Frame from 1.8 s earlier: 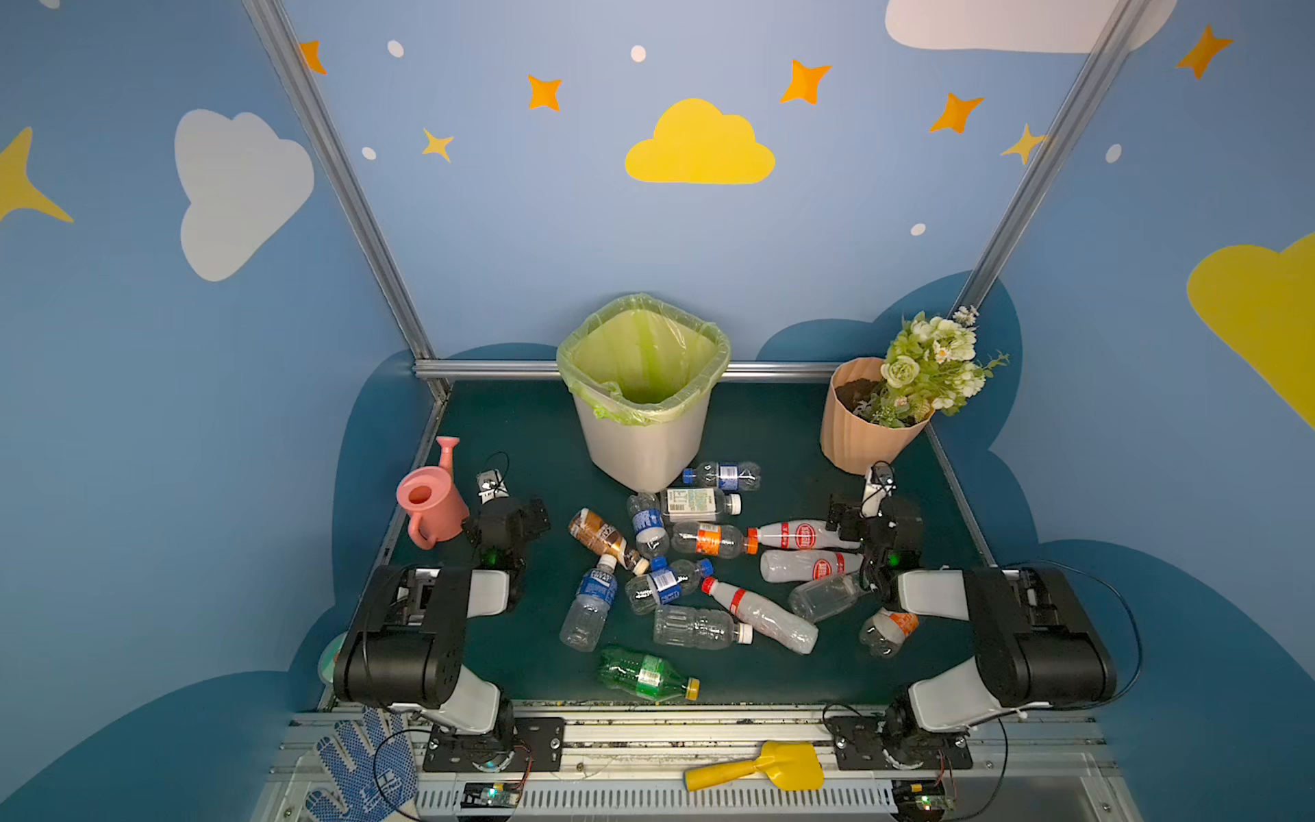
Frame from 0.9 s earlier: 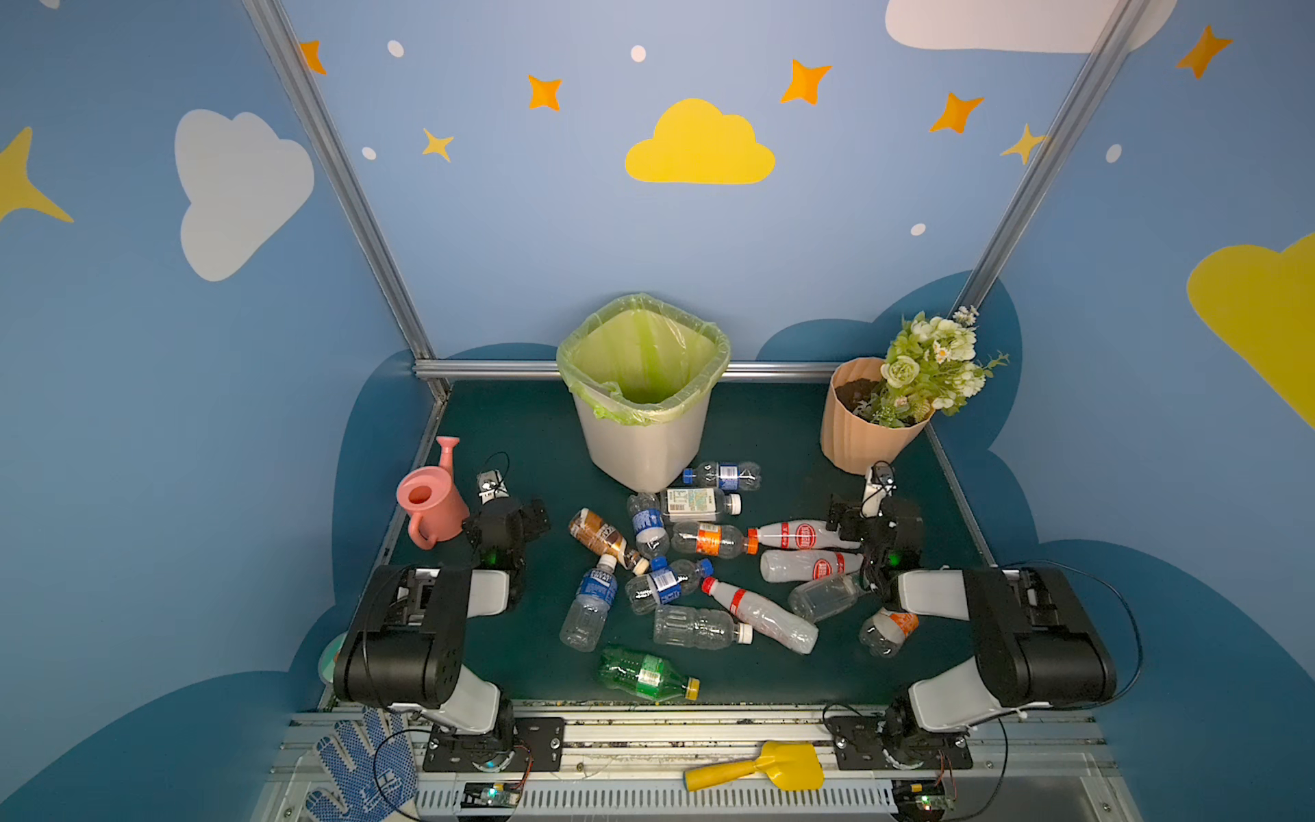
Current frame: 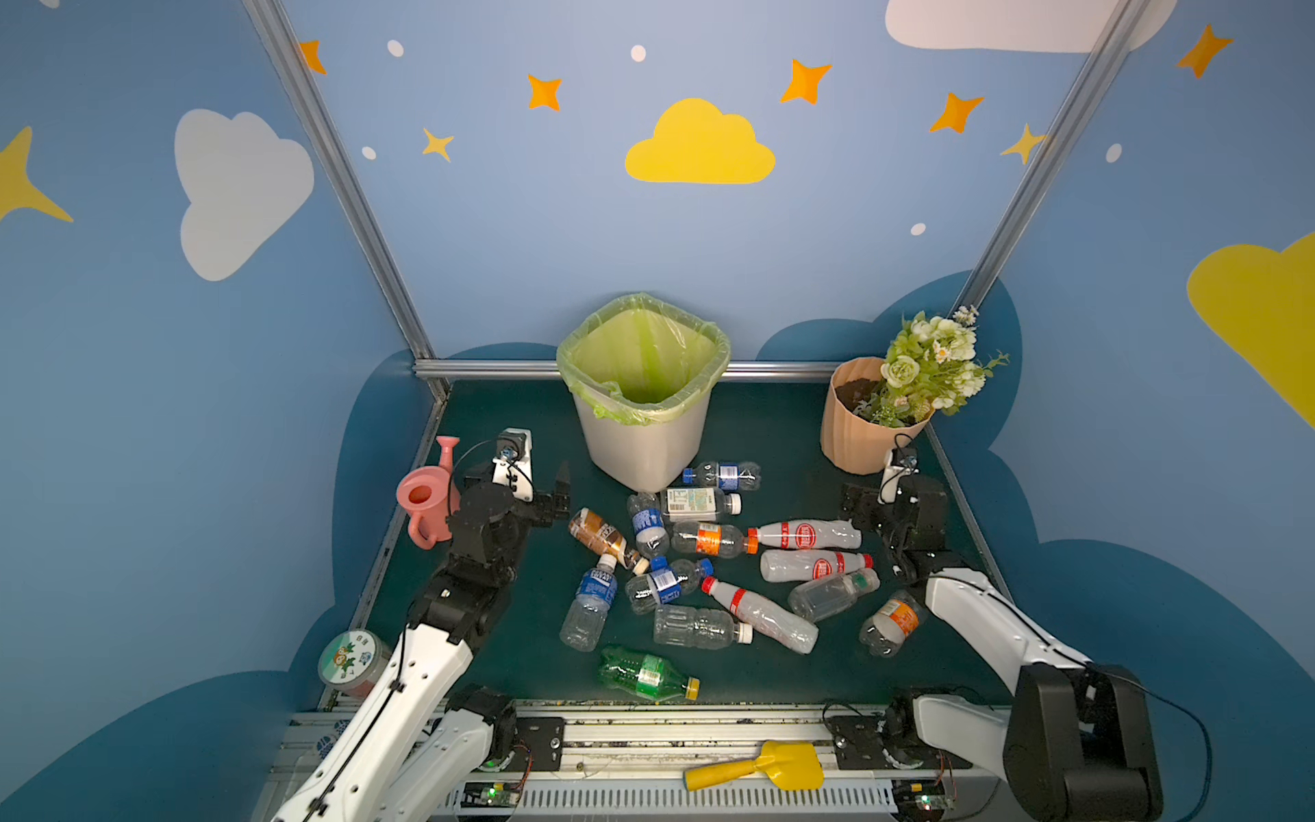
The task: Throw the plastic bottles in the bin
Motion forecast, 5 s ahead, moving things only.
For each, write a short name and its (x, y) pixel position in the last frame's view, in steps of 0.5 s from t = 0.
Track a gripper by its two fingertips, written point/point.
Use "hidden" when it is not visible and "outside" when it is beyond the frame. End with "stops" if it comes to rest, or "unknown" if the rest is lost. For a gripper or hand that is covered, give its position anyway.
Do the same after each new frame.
green bottle with yellow cap: (645, 674) (645, 674) (645, 674) (645, 674) (646, 674) (647, 674) (662, 656) (664, 500) (666, 353) hidden hidden
left gripper: (493, 462)/(565, 464) (623, 551)/(641, 604) (657, 641)/(641, 695) (657, 646)/(641, 698) (657, 651)/(642, 699) (653, 656)/(643, 695) (664, 640)/(656, 676) (645, 494)/(669, 526) (628, 352)/(683, 378) (624, 299)/(695, 312) (597, 358)/(675, 364)
right gripper: (842, 483)/(904, 485) (842, 485)/(904, 487) (840, 487)/(902, 489) (840, 487)/(902, 489) (840, 487)/(902, 489) (838, 487)/(900, 489) (839, 487)/(900, 489) (844, 487)/(905, 489) (855, 488)/(917, 490) (864, 495)/(926, 497) (862, 515)/(918, 513)

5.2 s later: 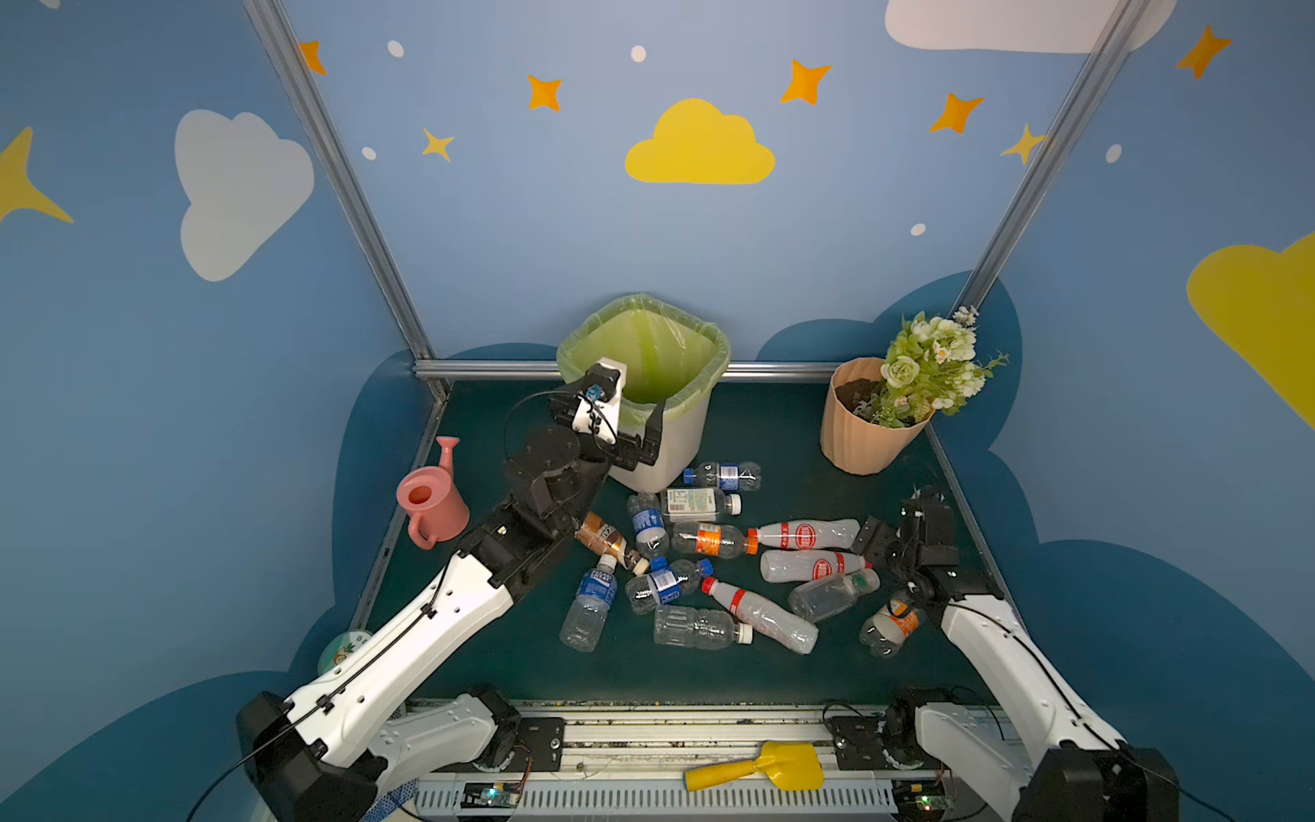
white bottle with red cap: (808, 534) (808, 534) (808, 534) (807, 532) (805, 528) (804, 522) (806, 501) (813, 452) (850, 331) (793, 290) (694, 367)
left gripper: (583, 397)/(664, 401) (522, 444)/(596, 446) (509, 466)/(583, 465) (496, 473)/(570, 471) (488, 477)/(562, 475) (480, 482)/(554, 478) (476, 488)/(550, 484) (471, 496)/(543, 488) (475, 516)/(542, 505) (480, 522)/(547, 513) (487, 524)/(553, 515)
right gripper: (859, 524)/(912, 520) (836, 512)/(871, 540) (824, 511)/(852, 549) (817, 506)/(841, 546) (814, 501)/(836, 541) (813, 495)/(834, 530) (812, 477)/(835, 506) (819, 431)/(840, 462) (846, 311)/(861, 364) (806, 247)/(820, 314) (763, 268)/(780, 334)

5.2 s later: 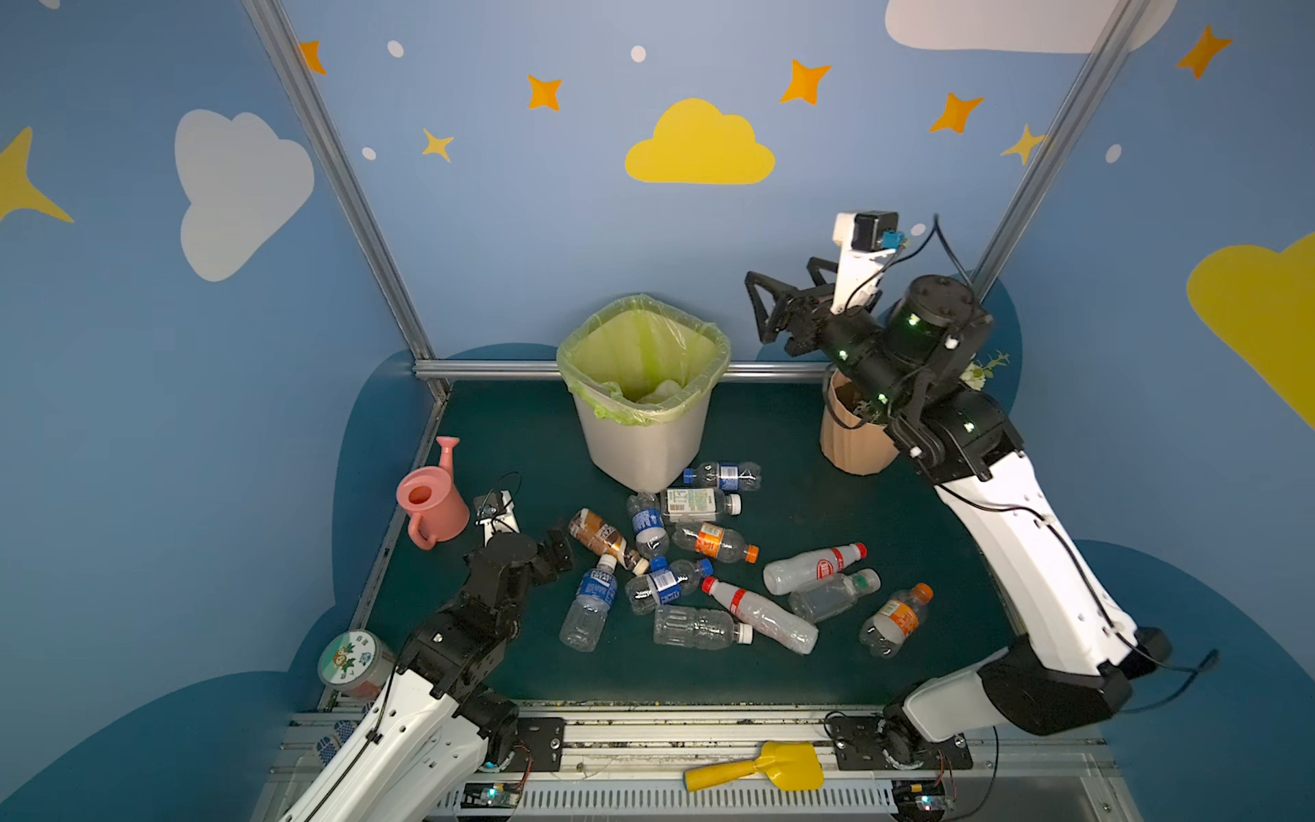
blue-label bottle with white cap: (590, 606) (590, 606) (590, 606) (591, 606) (595, 605) (588, 579) (570, 523) (573, 393) (633, 369) hidden hidden
left gripper: (489, 524)/(555, 516) (539, 549)/(595, 556) (564, 579)/(617, 589) (571, 594)/(618, 605) (577, 594)/(618, 604) (568, 570)/(609, 579) (545, 527)/(591, 531) (544, 393)/(603, 398) (608, 340)/(672, 342) (595, 370)/(669, 372) (559, 409)/(638, 412)
right gripper: (748, 275)/(766, 341) (804, 397)/(813, 437) (830, 417)/(827, 451) (832, 416)/(826, 451) (833, 420)/(826, 454) (832, 424)/(827, 458) (830, 427)/(829, 461) (833, 431)/(836, 466) (852, 450)/(856, 487) (861, 488)/(876, 518) (854, 517)/(879, 545)

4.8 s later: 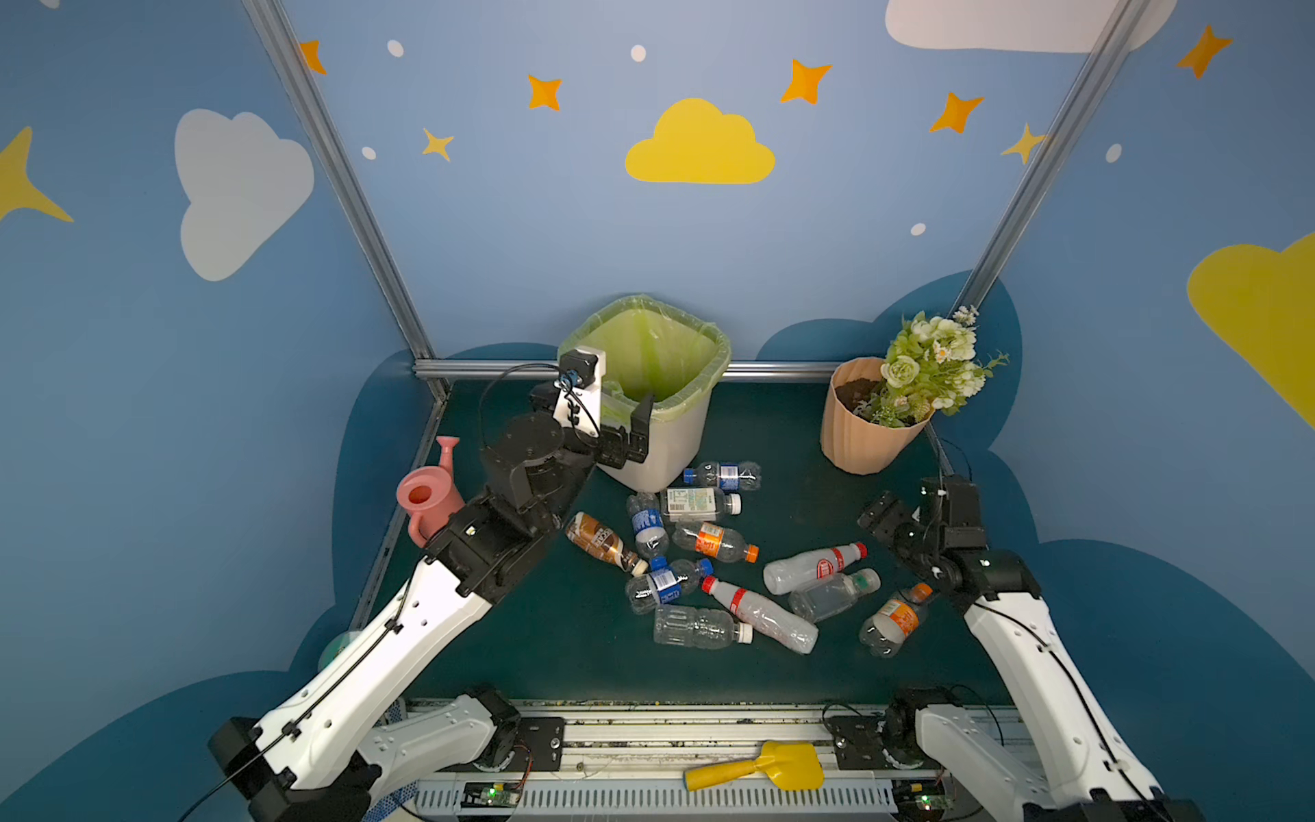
white bottle with red cap: (812, 567) (812, 567) (812, 567) (811, 566) (808, 563) (807, 542) (822, 456) (834, 331) (621, 370) (635, 370) (635, 370)
left gripper: (571, 395)/(651, 399) (542, 430)/(618, 432) (520, 454)/(593, 455) (507, 461)/(579, 460) (494, 464)/(566, 462) (479, 473)/(553, 469) (478, 486)/(552, 480) (477, 493)/(551, 485) stops
right gripper: (863, 514)/(888, 538) (841, 521)/(865, 555) (829, 528)/(851, 569) (826, 534)/(847, 572) (821, 534)/(844, 566) (822, 511)/(843, 541) (834, 425)/(853, 462) (842, 298)/(857, 358) (664, 302)/(678, 341) (799, 331)/(815, 394) (782, 487)/(792, 524)

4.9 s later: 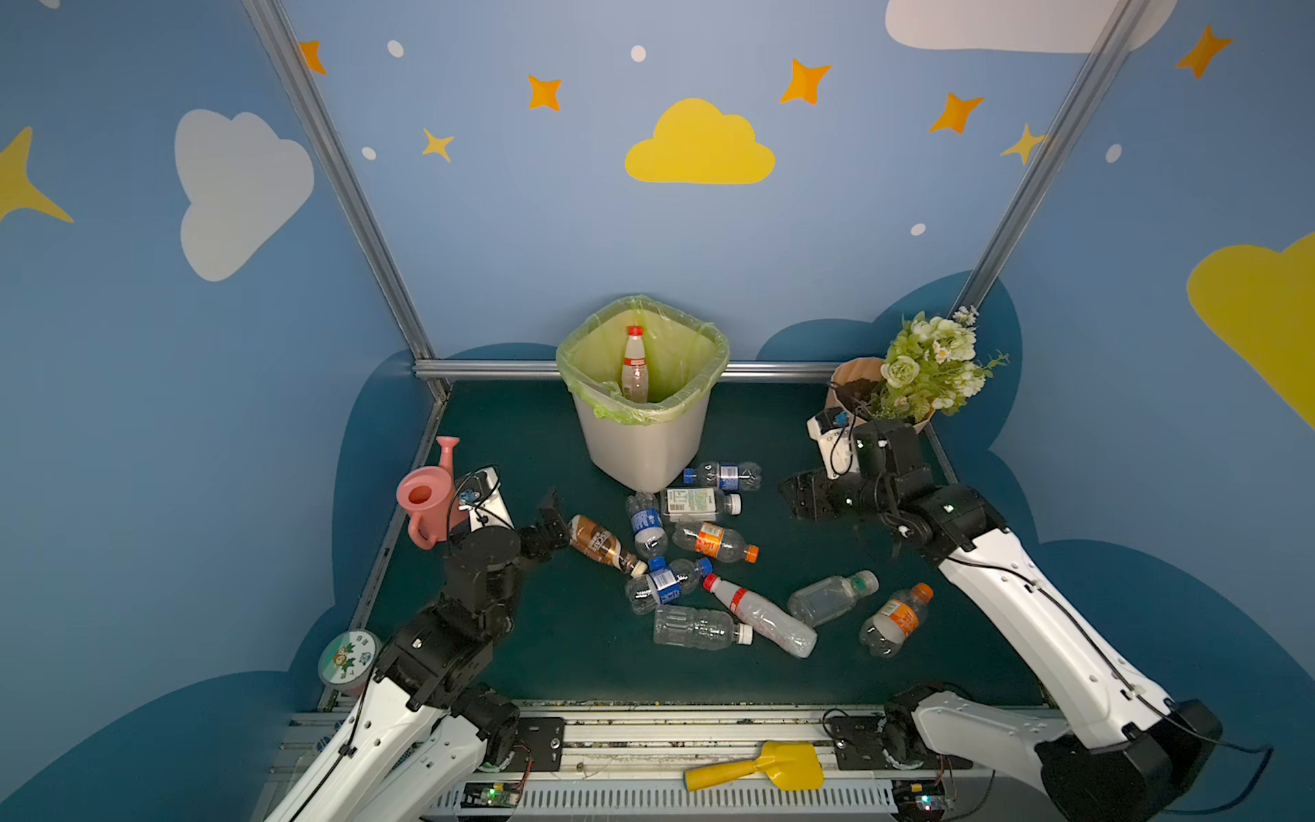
white bottle with red cap: (762, 616) (762, 616) (762, 616) (765, 616) (766, 616) (765, 616) (766, 584) (777, 506) (791, 419) (787, 292) (633, 388)
right gripper: (783, 481)/(795, 518) (774, 524)/(768, 563) (773, 563)/(748, 596) (773, 580)/(745, 610) (771, 593)/(745, 620) (769, 596)/(746, 619) (773, 561)/(747, 586) (774, 493)/(773, 522) (773, 417)/(803, 452) (766, 290)/(793, 341) (676, 296)/(697, 341)

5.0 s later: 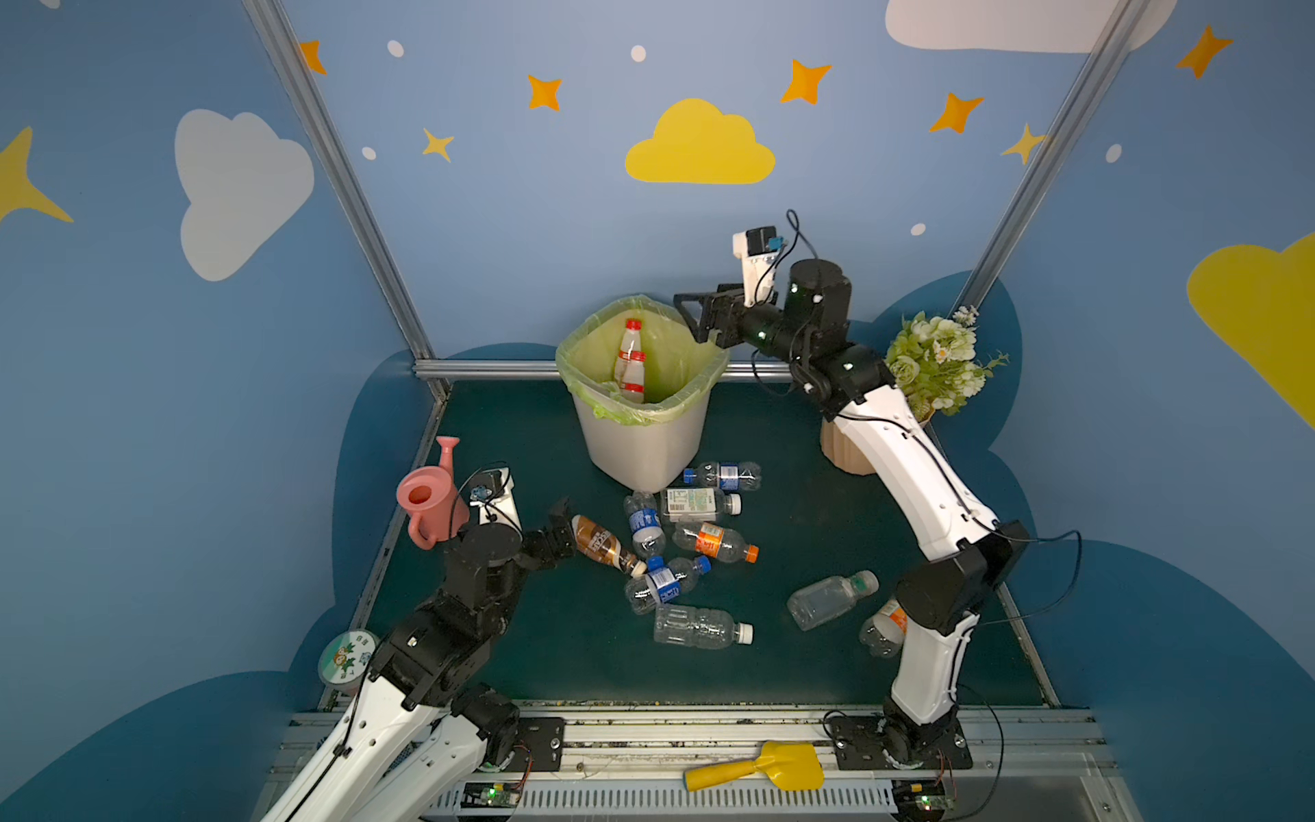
clear square bottle with green neck: (830, 598) (830, 598) (830, 598) (830, 598) (830, 598) (830, 598) (824, 592) (825, 555) (831, 488) (842, 374) hidden
left gripper: (491, 501)/(565, 497) (497, 500)/(570, 497) (502, 500)/(574, 497) (517, 493)/(589, 494) (528, 495)/(598, 498) (541, 497)/(609, 503) (540, 497)/(607, 503) (530, 498)/(599, 503) (517, 500)/(588, 502) stops
right gripper: (676, 296)/(697, 341) (755, 394)/(782, 427) (835, 492)/(868, 513) (832, 542)/(867, 575) (815, 566)/(851, 606) (806, 575)/(839, 619) (807, 574)/(838, 610) (808, 546)/(841, 577) (810, 494)/(845, 521) (812, 389)/(849, 417) (698, 363)/(724, 396)

